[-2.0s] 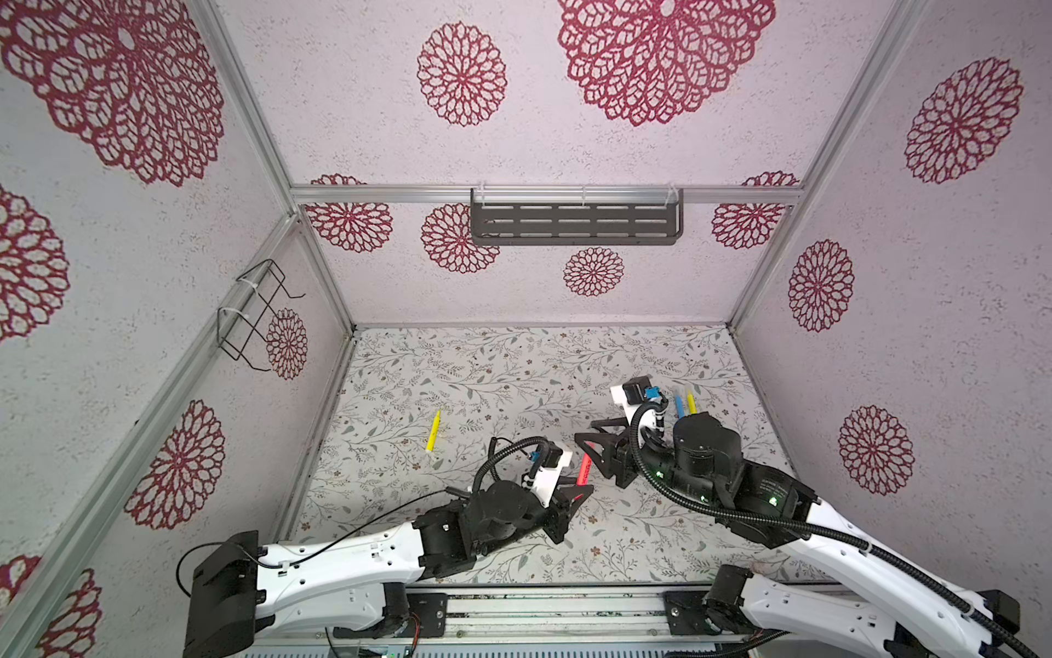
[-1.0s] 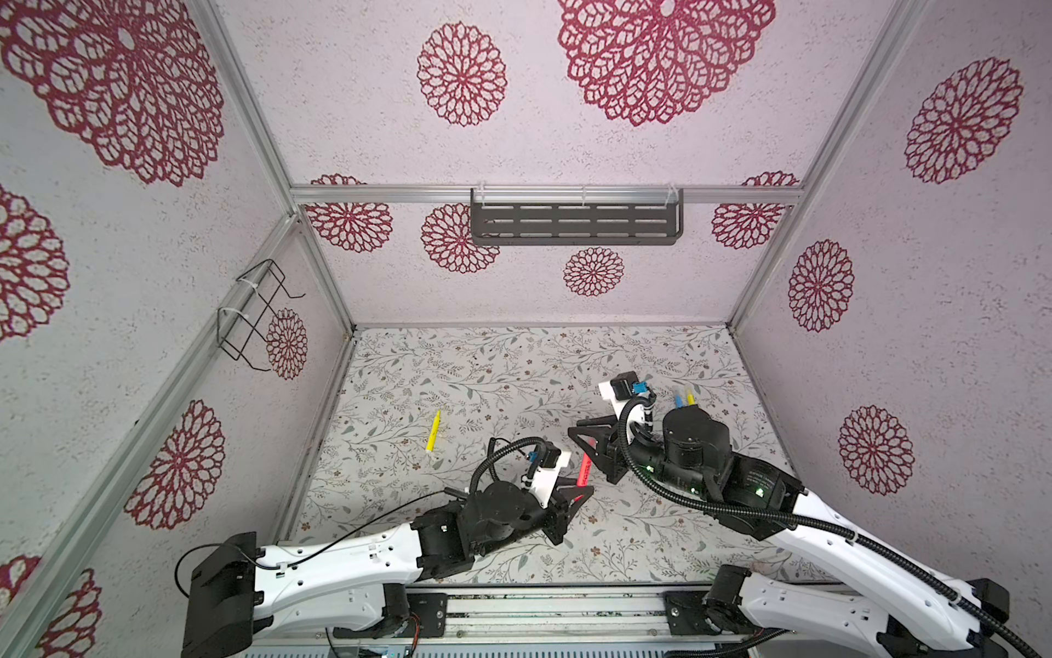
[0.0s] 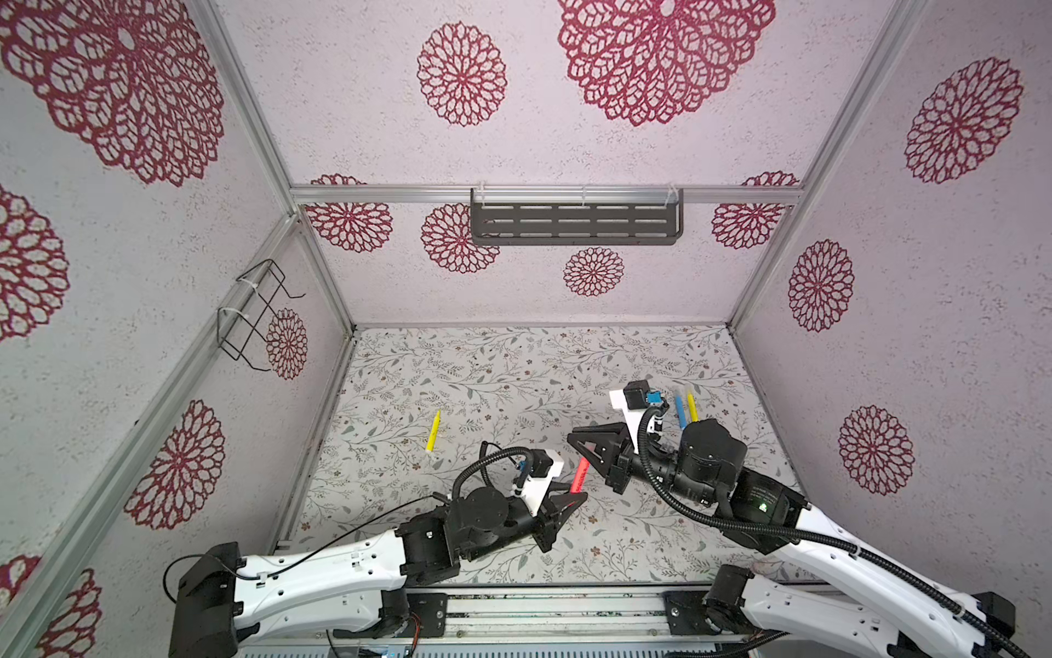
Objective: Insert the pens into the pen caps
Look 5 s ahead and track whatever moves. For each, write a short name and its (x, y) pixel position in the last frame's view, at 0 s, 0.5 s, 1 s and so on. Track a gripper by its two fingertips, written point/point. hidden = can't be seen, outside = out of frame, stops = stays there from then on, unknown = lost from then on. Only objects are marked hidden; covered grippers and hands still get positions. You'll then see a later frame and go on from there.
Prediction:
pink highlighter pen: (577, 480) (574, 479) (571, 480) (564, 479) (560, 483) (558, 485) (556, 485) (555, 487) (554, 489) (553, 491) (537, 451)
robot's left gripper: (579, 487)/(585, 493) (574, 488)/(579, 495) (572, 488)/(577, 494) (564, 487)/(569, 493) (560, 489)/(565, 496) (558, 490)/(563, 496) (556, 492)/(561, 498) (554, 489)/(559, 496) (552, 490)/(557, 496) (548, 499)/(553, 505) (542, 434)/(547, 439)
robot's right gripper: (567, 439)/(571, 434) (566, 442)/(569, 438) (564, 443)/(568, 439) (553, 444)/(557, 440) (552, 448)/(555, 444) (550, 449)/(554, 445) (550, 452)/(554, 448) (549, 450)/(552, 447) (547, 452)/(550, 450) (546, 461)/(550, 458) (535, 499)/(555, 468)

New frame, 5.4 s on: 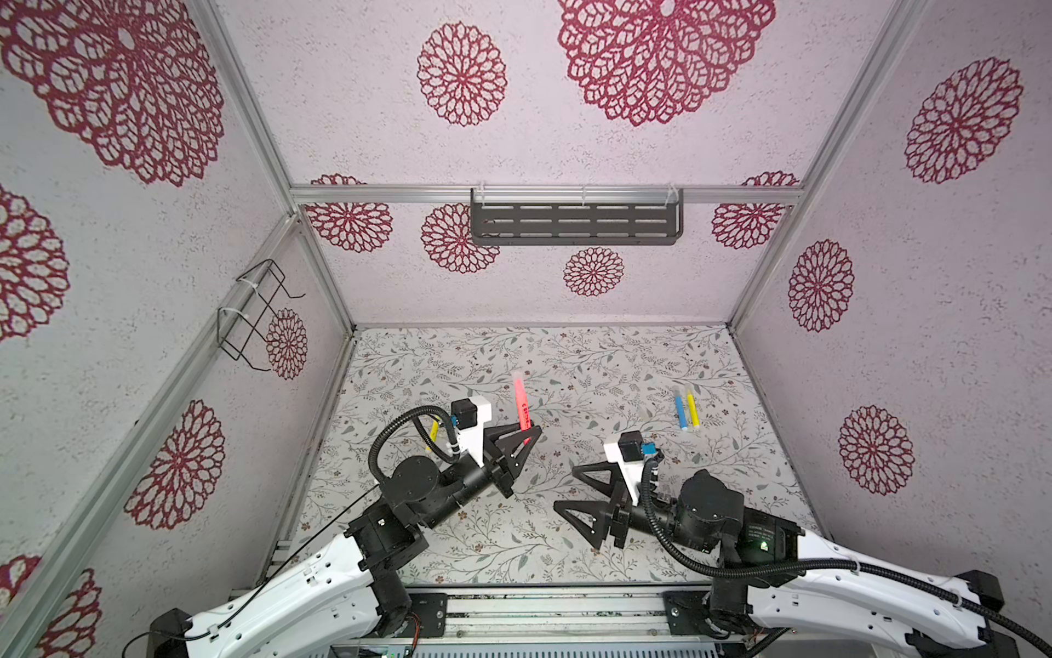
pink highlighter pen: (523, 410) (531, 416) (539, 424) (545, 427) (550, 429) (565, 427) (614, 405) (660, 399) (664, 404) (664, 409) (671, 412)
clear pen cap: (518, 382) (526, 388) (536, 398) (542, 402) (549, 404) (565, 399) (615, 376) hidden hidden hidden hidden
robot's left gripper: (534, 424)/(539, 429) (541, 433)/(546, 437) (549, 441)/(555, 446) (555, 447)/(560, 451) (559, 451)/(564, 456) (542, 443)/(564, 459) (516, 442)/(541, 455) (497, 453)/(522, 462) (485, 461)/(510, 469) (478, 468)/(503, 474) (477, 468)/(501, 474)
robot's right gripper: (554, 504)/(571, 472) (547, 455)/(564, 432) (537, 435)/(550, 419) (535, 432)/(542, 424) (536, 430)/(540, 425) (548, 420)/(552, 416) (602, 389)/(608, 387) (656, 382)/(663, 382) (660, 386)/(667, 387) (659, 395)/(665, 395) (666, 402)/(672, 402)

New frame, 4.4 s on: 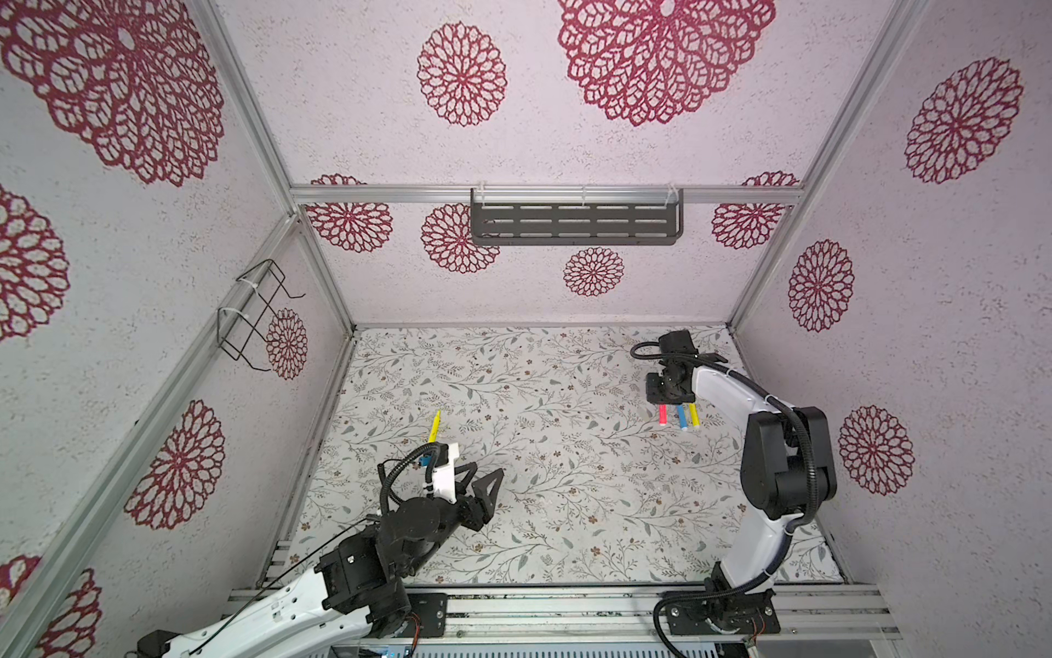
yellow highlighter pen: (432, 433) (432, 433) (432, 433) hidden (432, 433) (432, 433) (432, 433) (432, 433) (442, 433) hidden (473, 431)
robot's left gripper: (478, 467)/(503, 473) (477, 468)/(501, 474) (477, 468)/(501, 474) (470, 438)/(499, 439) (421, 435)/(443, 424) (427, 433)/(446, 423) (421, 435)/(439, 426) (424, 441)/(440, 432) (437, 441)/(451, 436) (445, 441)/(449, 440) (463, 455)/(467, 454)
robot's right gripper: (658, 395)/(665, 395) (664, 400)/(670, 400) (664, 401)/(686, 398) (649, 381)/(673, 378) (641, 394)/(665, 391) (629, 442)/(651, 439) (620, 452)/(643, 450) (618, 446)/(641, 445) stops

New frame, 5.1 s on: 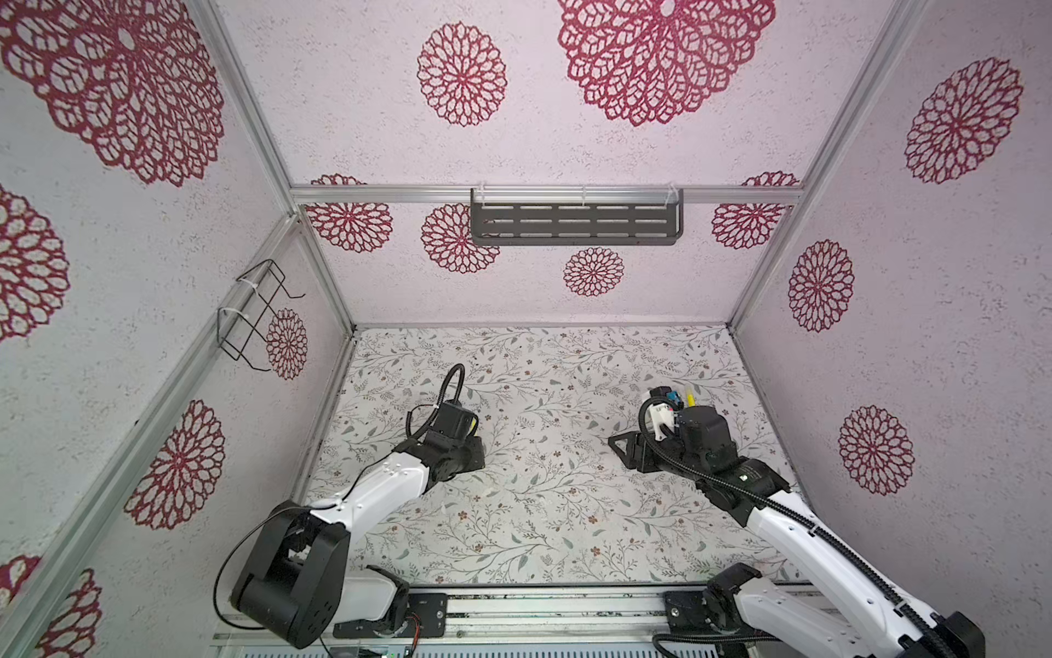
yellow highlighter pen: (473, 431) (501, 440) (518, 446) (533, 451) (541, 454) stops
robot's left gripper: (472, 455)/(476, 455) (500, 457)/(504, 457) (515, 457)/(519, 458) (530, 463)/(534, 465) (538, 468)/(542, 469) (542, 468)/(547, 470) (542, 466)/(551, 470) (546, 471)/(566, 481) (548, 471)/(561, 477) stops
robot's right gripper: (609, 441)/(629, 440) (581, 450)/(595, 445) (564, 456)/(575, 449) (551, 460)/(561, 453) (541, 458)/(549, 452) stops

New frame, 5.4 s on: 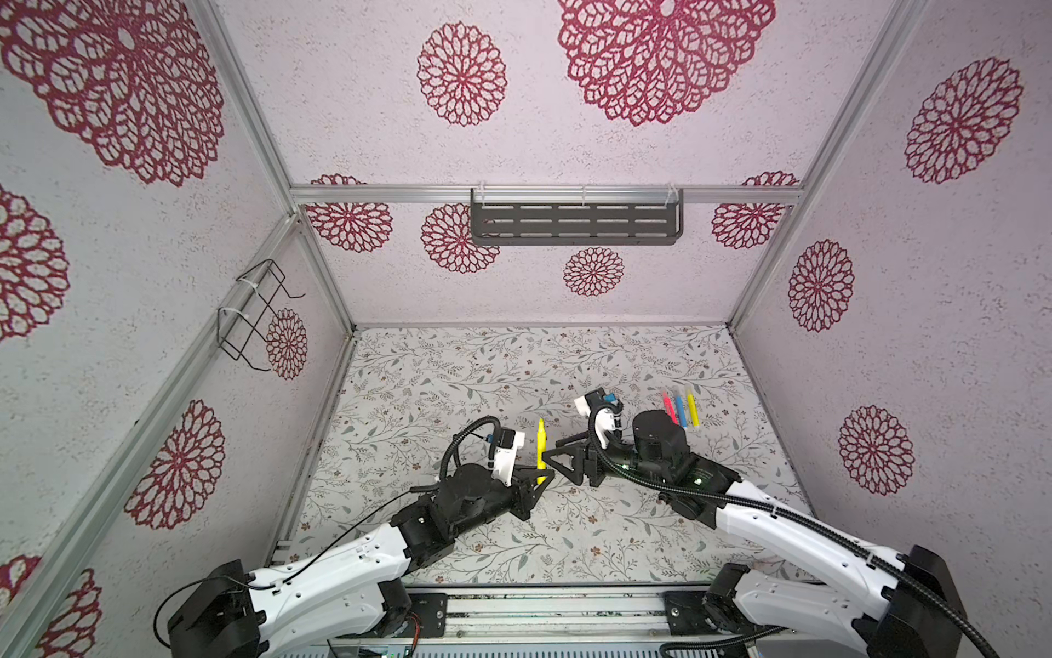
yellow highlighter pen: (541, 451) (530, 457) (529, 461) (528, 464) (526, 463) (523, 462) (521, 462) (519, 462) (519, 463) (521, 464) (528, 467)
robot's left gripper: (547, 471)/(552, 473) (537, 476)/(542, 478) (537, 482)/(542, 484) (535, 485)/(541, 487) stops
robot's right gripper: (542, 457)/(555, 446) (601, 428)/(624, 427) (632, 412)/(656, 414) (636, 408)/(658, 409) (631, 414)/(652, 414) (628, 418)/(647, 419) (632, 415)/(650, 416) (636, 409)/(651, 410) (636, 411)/(647, 411) (637, 412)/(642, 412) (623, 391)/(628, 391)

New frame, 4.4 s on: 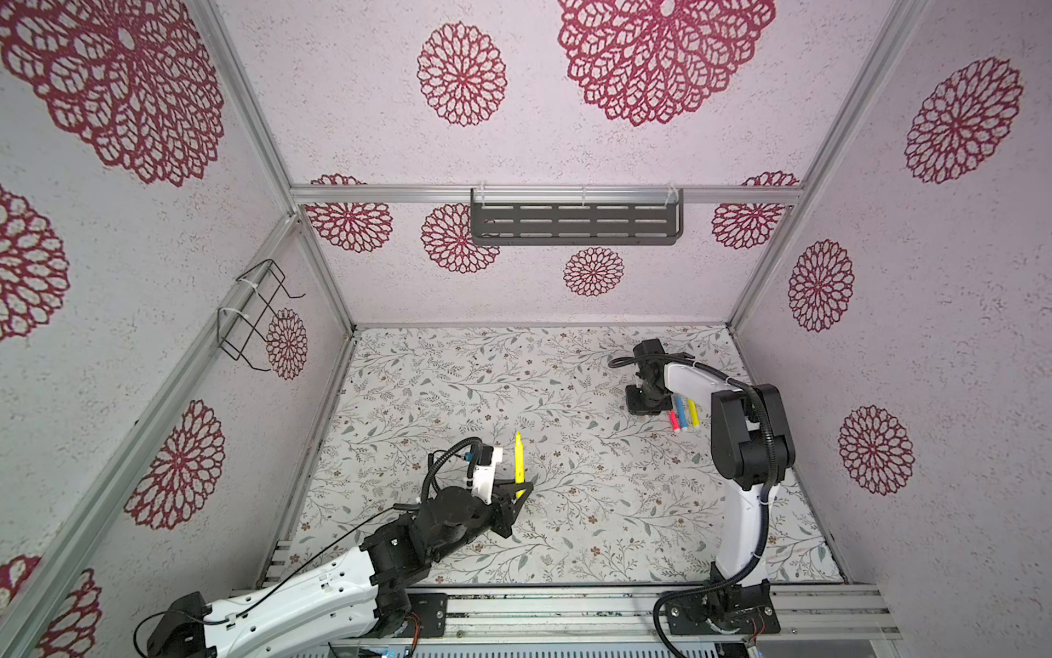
yellow highlighter pen: (519, 464) (526, 466) (533, 468) (552, 462) (565, 454) stops
robot's left gripper: (526, 484)/(532, 487) (527, 485)/(532, 487) (536, 489)/(541, 491) (559, 480)/(564, 483) (570, 474)/(575, 478) stops
robot's right gripper: (637, 412)/(642, 412) (628, 402)/(632, 403) (609, 367)/(613, 367) (594, 367)/(597, 365) (584, 383)/(587, 380) (575, 388)/(577, 386) (568, 395)/(570, 392) (567, 398)/(569, 396) (565, 398)/(568, 396) (566, 400)/(568, 398) (562, 408)/(564, 406)

